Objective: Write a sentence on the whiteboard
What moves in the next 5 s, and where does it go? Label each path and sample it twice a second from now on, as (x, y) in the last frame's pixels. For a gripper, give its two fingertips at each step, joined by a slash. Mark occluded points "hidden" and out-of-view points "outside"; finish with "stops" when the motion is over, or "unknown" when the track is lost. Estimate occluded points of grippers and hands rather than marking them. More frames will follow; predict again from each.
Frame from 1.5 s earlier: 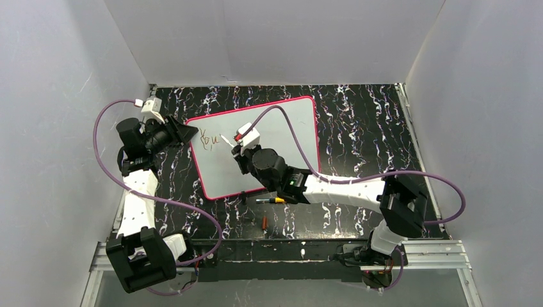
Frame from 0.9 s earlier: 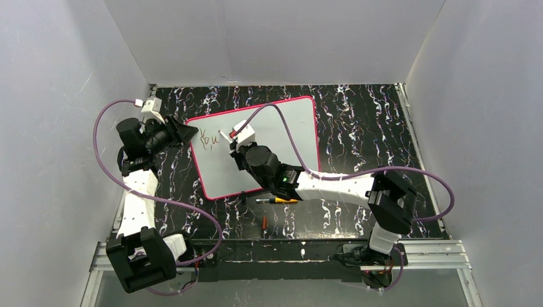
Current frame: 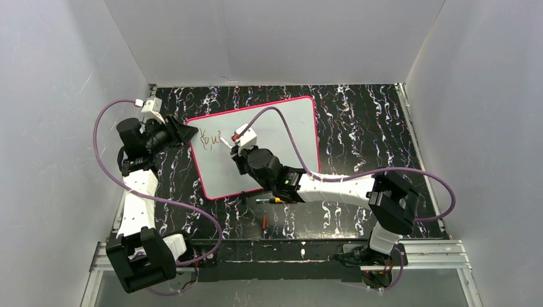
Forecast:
white marker pen: (233, 149) (238, 150) (237, 148) (238, 151) (239, 154) (240, 153) (241, 151) (243, 151) stops
robot's right gripper: (232, 151)/(234, 149) (238, 152)/(239, 151) (237, 149)/(239, 148) (239, 152)/(241, 151) (239, 156)/(241, 155) (240, 155)/(242, 153) (240, 151)/(242, 150) (243, 153)/(245, 152) (243, 152)/(245, 151) (246, 151)/(247, 150) (244, 147)/(246, 146)

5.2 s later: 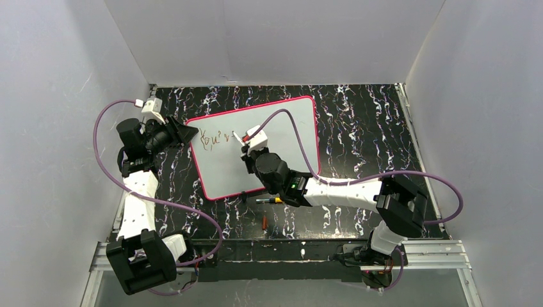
white marker pen: (244, 147) (243, 152) (245, 155) (246, 155) (252, 151) (258, 146) (257, 149) (256, 151) (258, 146) stops
robot's right gripper: (244, 147)/(246, 146) (242, 152)/(244, 151) (243, 156)/(244, 155) (246, 156)/(248, 155) (250, 155)/(252, 154) (256, 147)/(258, 146) (256, 146)/(258, 145) (255, 153)/(257, 152) (257, 146)/(259, 145) stops

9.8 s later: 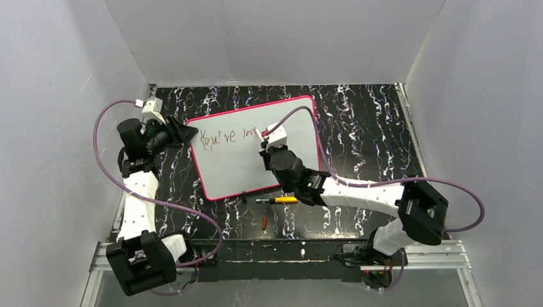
white marker pen: (264, 143) (264, 148) (265, 159) (264, 147) (263, 142) (265, 143) (269, 145) stops
robot's right gripper: (264, 145)/(266, 144) (265, 150)/(267, 149) (267, 162)/(269, 161) (266, 147)/(267, 146) (263, 144)/(265, 143) (267, 144)/(269, 143) (266, 147)/(268, 146) (272, 148)/(273, 147) stops

